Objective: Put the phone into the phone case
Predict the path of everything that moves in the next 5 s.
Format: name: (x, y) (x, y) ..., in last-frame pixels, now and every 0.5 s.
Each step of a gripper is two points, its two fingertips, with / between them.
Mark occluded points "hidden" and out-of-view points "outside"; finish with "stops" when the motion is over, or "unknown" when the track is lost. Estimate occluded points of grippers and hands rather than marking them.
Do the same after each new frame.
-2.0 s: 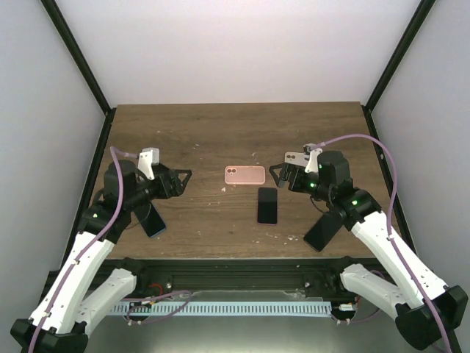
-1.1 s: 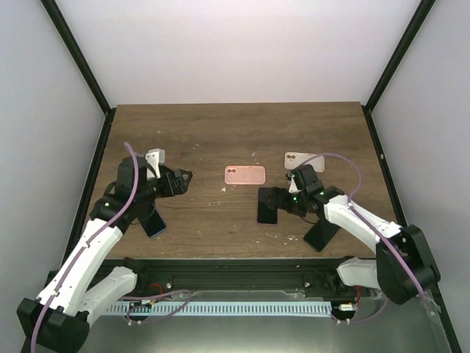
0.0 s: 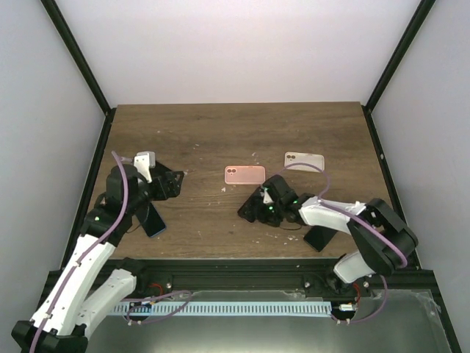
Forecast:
black phone: (254, 204) (242, 196) (249, 196) (249, 196) (249, 196) (249, 196) (249, 196) (249, 196) (250, 194) (252, 192) (262, 191)
robot's left gripper: (158, 175)/(183, 173) (151, 175)/(177, 173) (140, 175)/(166, 173) (138, 176)/(165, 173) (138, 176)/(165, 173) (137, 176)/(164, 173) (137, 176)/(164, 173) (137, 176)/(164, 173) (137, 176)/(164, 173) (137, 176)/(164, 173) (151, 179)/(172, 173)
robot's right gripper: (240, 214)/(258, 219) (213, 202)/(231, 198) (226, 203)/(235, 186) (232, 187)/(239, 172) (234, 177)/(238, 170) (241, 204)/(244, 187) (241, 206)/(242, 184) (242, 208)/(242, 185) (244, 210)/(243, 188) (243, 203)/(246, 184) (253, 198)/(260, 182)

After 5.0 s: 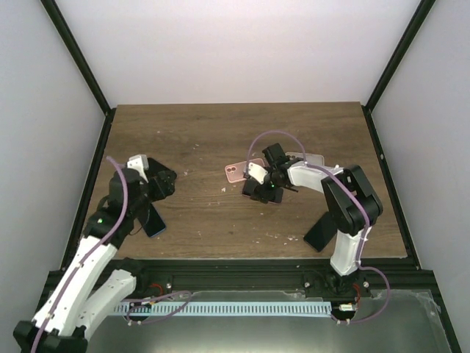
black phone: (263, 191) (275, 188) (288, 186) (289, 188) (287, 188) (276, 188) (274, 188) (273, 189) (271, 193) (260, 198) (236, 204)
pink phone case: (245, 171) (246, 169) (246, 168) (246, 168) (235, 178) (228, 208) (228, 214) stops
robot's left gripper: (152, 179)/(173, 173) (195, 173)/(206, 165) (216, 174)/(225, 167) (223, 172)/(227, 170) (215, 175)/(215, 175) (206, 200)/(206, 200) (212, 200)/(212, 200) (201, 187)/(221, 192) (184, 195)/(205, 189) (189, 201)/(206, 193) (187, 201)/(198, 191)
robot's right gripper: (253, 198)/(260, 182) (271, 186)/(284, 176) (276, 186)/(290, 176) (277, 188)/(292, 178) (275, 188)/(289, 178) (263, 188)/(277, 179) (265, 196)/(281, 183) (266, 195)/(280, 183) (262, 198)/(274, 186) (254, 201)/(267, 187) (225, 214)/(236, 199)

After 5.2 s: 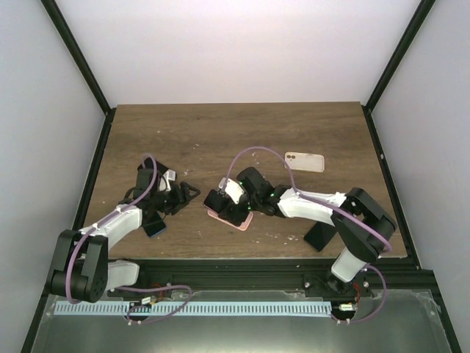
robot's left gripper: (189, 201)/(199, 192) (193, 202)/(202, 194) (196, 201)/(204, 193) (203, 203)/(210, 198) (208, 203)/(213, 200) (211, 199)/(214, 197) (211, 197)/(216, 194) (201, 200)/(207, 198) (199, 206)/(205, 204) (206, 202)/(208, 201) (207, 200)/(209, 199)
robot's right gripper: (220, 216)/(229, 200) (222, 220)/(230, 204) (222, 219)/(230, 202) (223, 219)/(231, 202) (226, 221)/(239, 201) (236, 208)/(254, 201) (247, 214)/(260, 217) (241, 211)/(249, 212) (241, 213)/(251, 216) (240, 213)/(247, 215) (240, 213)/(247, 215)

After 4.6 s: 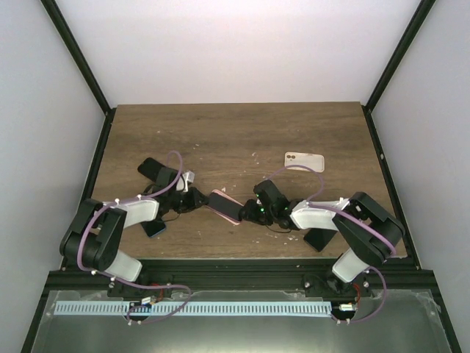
robot's left gripper: (206, 201)/(208, 200) (206, 200)/(211, 198) (200, 200)/(209, 197) (202, 208)/(209, 205) (209, 204)/(213, 202) (208, 204)/(213, 201) (210, 205)/(212, 203) (214, 201)/(216, 200) (214, 206)/(219, 203) (214, 213)/(217, 212) (212, 215)/(216, 214)
robot's right gripper: (240, 213)/(246, 215) (239, 215)/(248, 217) (235, 206)/(249, 205) (226, 204)/(236, 202) (229, 225)/(236, 225) (232, 215)/(237, 214) (230, 212)/(234, 212) (230, 212)/(233, 212) (232, 212)/(238, 213) (229, 212)/(235, 214) (228, 211)/(233, 214)

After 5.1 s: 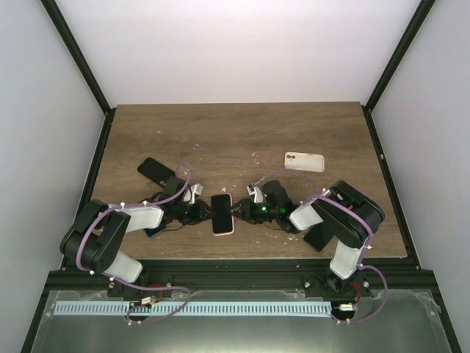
black phone: (222, 214) (220, 215) (219, 215) (220, 215) (222, 216) (223, 210) (223, 203) (222, 202) (222, 203) stops
pink phone case: (222, 215) (220, 215) (220, 215) (220, 216) (223, 216) (223, 210) (224, 203) (223, 203) (222, 204) stops
robot's left gripper: (212, 216)/(216, 214) (211, 217)/(215, 215) (210, 218)/(214, 215) (213, 220)/(217, 218) (212, 219)/(218, 216) (197, 191)/(206, 187) (203, 188)/(206, 186) (206, 186)/(206, 185) stops
robot's right gripper: (227, 211)/(233, 214) (225, 212)/(230, 215) (225, 211)/(229, 215) (223, 215)/(227, 218) (225, 218)/(226, 220) (225, 208)/(226, 208) (230, 202)/(229, 202) (228, 203)/(227, 203) (227, 205)/(226, 206) stops

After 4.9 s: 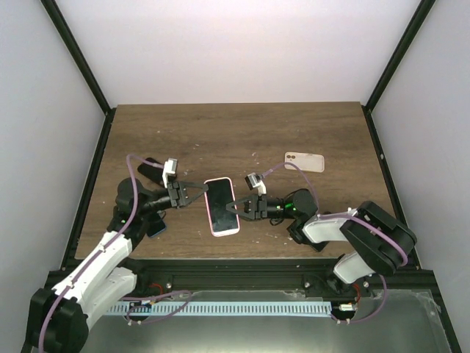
black phone: (221, 206) (222, 207) (222, 189) (221, 185) (221, 188) (230, 182) (236, 183) (239, 184) stops
pink phone case: (222, 207) (222, 207) (222, 190) (221, 185) (221, 188) (230, 182) (237, 183) stops
robot's left gripper: (208, 187)/(208, 187) (209, 188)/(209, 187) (210, 197)/(211, 193) (212, 201)/(212, 201) (211, 202)/(213, 200) (193, 200)/(208, 191) (165, 207)/(183, 192) (171, 200)/(189, 187) (173, 189)/(192, 181) (172, 191)/(192, 185) (173, 191)/(193, 186)
robot's right gripper: (226, 207)/(225, 207) (225, 206)/(225, 207) (226, 187)/(226, 188) (225, 181)/(225, 183) (225, 187)/(226, 188) (232, 181)/(234, 182) (238, 181)/(242, 183) (241, 172)/(256, 176) (264, 174)/(285, 182) (299, 196)/(320, 216) (314, 216)/(332, 239)

